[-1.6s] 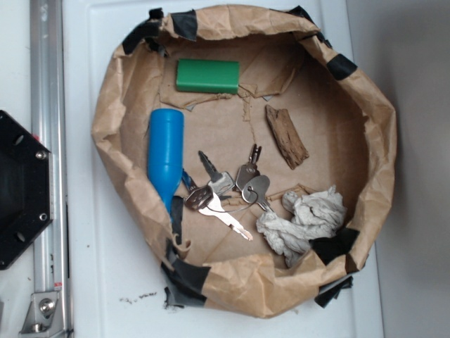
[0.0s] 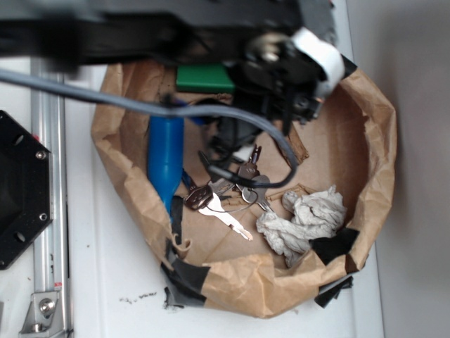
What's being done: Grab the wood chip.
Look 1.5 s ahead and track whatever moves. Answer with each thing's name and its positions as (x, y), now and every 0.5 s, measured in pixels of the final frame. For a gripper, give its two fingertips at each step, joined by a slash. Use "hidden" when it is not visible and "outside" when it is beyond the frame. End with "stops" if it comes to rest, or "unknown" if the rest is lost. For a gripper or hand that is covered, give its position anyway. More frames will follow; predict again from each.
black robot gripper: (243, 113)/(292, 95) (262, 136)/(309, 119) (279, 138)/(299, 130) (270, 140)/(289, 132)

